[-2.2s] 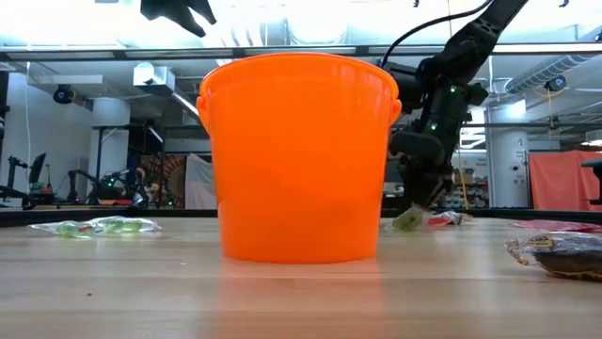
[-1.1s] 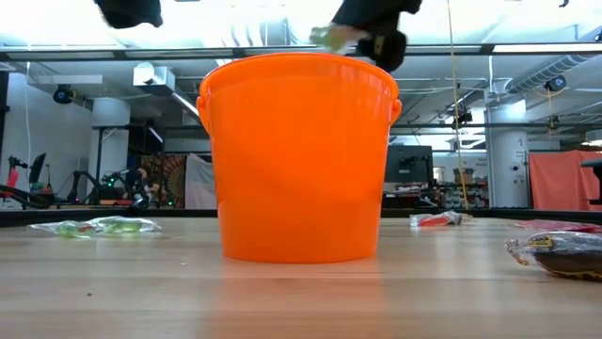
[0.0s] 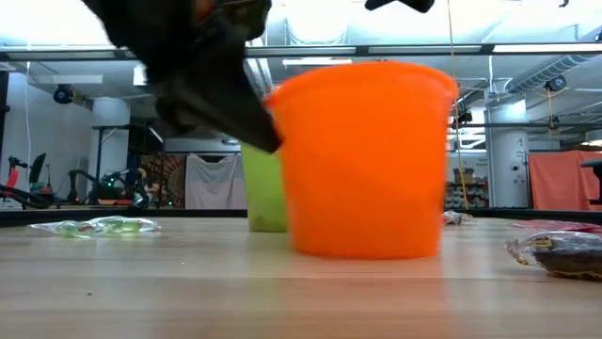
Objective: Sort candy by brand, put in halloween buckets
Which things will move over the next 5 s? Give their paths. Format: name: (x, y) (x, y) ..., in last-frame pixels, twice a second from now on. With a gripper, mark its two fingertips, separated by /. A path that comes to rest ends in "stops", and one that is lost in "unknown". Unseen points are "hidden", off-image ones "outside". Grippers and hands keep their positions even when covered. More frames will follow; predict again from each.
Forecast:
orange bucket: (363, 159) (402, 164) stops
red candy in clear wrapper: (435, 220) hidden hidden hidden hidden hidden hidden (412, 62) hidden hidden hidden
green candy in clear wrapper: (70, 229) (70, 229) (70, 229) (70, 229) (70, 229) (70, 229) (70, 229) (70, 229) (76, 225) (87, 219) (118, 167)
robot's left gripper: (279, 149)/(280, 149) (278, 124)/(278, 124) outside (241, 68)/(241, 68) (234, 86)/(234, 86) (237, 84)/(237, 84) (232, 82)/(232, 82) (163, 44)/(163, 44) (93, 102)/(76, 84) (60, 208)/(38, 207) (70, 238)/(59, 239)
robot's right gripper: outside/(369, 10) (419, 17)/(420, 26) (425, 90)/(429, 93) (444, 169)/(442, 174) (438, 213)/(437, 214) (438, 221)/(438, 221) (400, 122)/(400, 122) (419, 44)/(419, 45) (403, 45)/(398, 67) (393, 41)/(389, 61) (393, 44)/(388, 63)

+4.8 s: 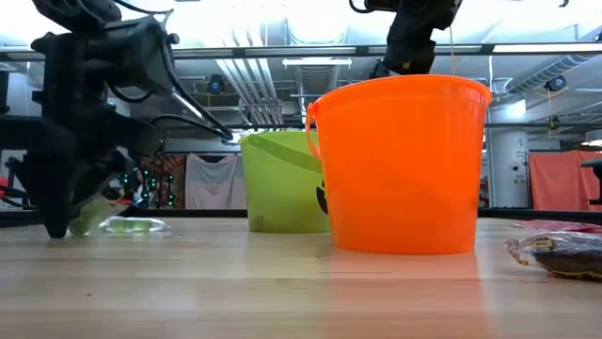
dark candy in clear wrapper: hidden hidden hidden hidden hidden hidden hidden hidden (309, 65) (288, 105) hidden
green candy in clear wrapper: (93, 216) (156, 94) hidden hidden hidden hidden hidden hidden hidden hidden hidden
robot's left gripper: (74, 237)/(55, 240) (100, 169)/(99, 168) outside (365, 17)/(364, 17) (361, 49)/(360, 31) outside outside (174, 10)/(176, 7) (191, 73)/(194, 68) (162, 135)/(165, 132) (158, 156)/(158, 151)
robot's right gripper: (392, 44)/(388, 63) (393, 44)/(389, 64) (389, 12)/(385, 30) (387, 32)/(391, 42) (401, 47)/(407, 57) (441, 168)/(450, 169) (454, 219)/(462, 218) (447, 175)/(450, 175) (315, 61)/(316, 64) (295, 100)/(294, 103) (290, 117)/(290, 120)

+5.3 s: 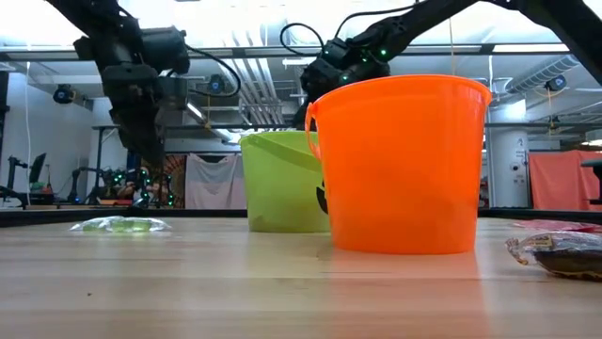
green candy in clear wrapper: (121, 225) (124, 224) (131, 221) (171, 145) (245, 39) (345, 22) (374, 62) hidden hidden hidden hidden
red candy packet: (558, 226) (558, 226) (558, 226) (558, 226) (558, 226) (558, 226) (558, 226) (558, 226) (555, 225) (484, 165) (349, 78)
robot's left gripper: (158, 166)/(157, 160) (145, 195)/(140, 186) (152, 233)/(146, 228) (163, 196)/(163, 196) (265, 23)/(265, 23) (363, 15)/(363, 15) (377, 62)/(376, 53) (306, 6)/outside outside (168, 79)/(165, 72) (136, 178)/(131, 176)
robot's right gripper: (296, 121)/(298, 129) (310, 97)/(311, 109) (337, 56)/(339, 69) (373, 37)/(376, 51) (395, 62)/(402, 74) (460, 106)/(476, 113) (463, 105)/(479, 113) (532, 183)/(553, 182) (554, 232)/(575, 229) (517, 192)/(518, 192) (336, 48)/(337, 49)

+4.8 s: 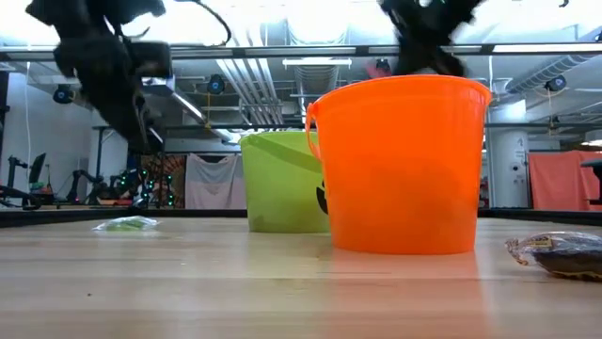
green candy in clear wrapper: (127, 224) (127, 224) (142, 204) (174, 122) (275, 22) (353, 48) hidden hidden hidden hidden hidden
red candy packet: (384, 76) (296, 81) hidden hidden hidden hidden hidden hidden hidden hidden hidden
robot's left gripper: (144, 150)/(141, 146) (133, 204)/(127, 203) (138, 235)/(136, 238) (163, 155)/(163, 155) outside (370, 28)/(370, 28) (374, 63)/(377, 55) (366, 62)/(371, 40) outside outside outside
robot's right gripper: (393, 91)/(394, 92) (301, 85)/(302, 86) (300, 118)/(306, 125) (312, 79)/(319, 89) (366, 31)/(369, 41) (420, 19)/(423, 32) outside outside outside outside outside

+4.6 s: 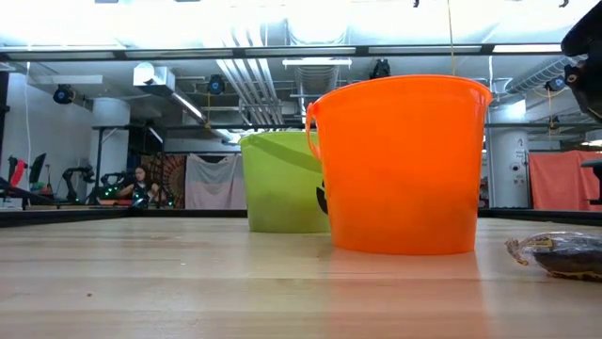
robot's left gripper: outside outside outside outside outside (197, 42)/(201, 27) (238, 9)/outside outside outside outside outside
robot's right gripper: outside outside (334, 18)/(335, 18) (306, 69)/(306, 69) (322, 110)/(321, 116) (395, 0)/(396, 23) outside outside outside outside (330, 58)/(333, 62)

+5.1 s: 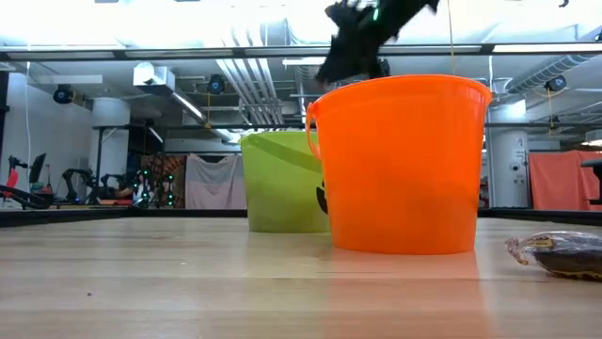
robot's left gripper: outside outside outside outside outside (597, 141)/outside outside outside outside outside outside
robot's right gripper: (320, 76)/(323, 78) (319, 133)/(323, 135) (338, 76)/(344, 89) outside outside outside outside outside outside outside outside

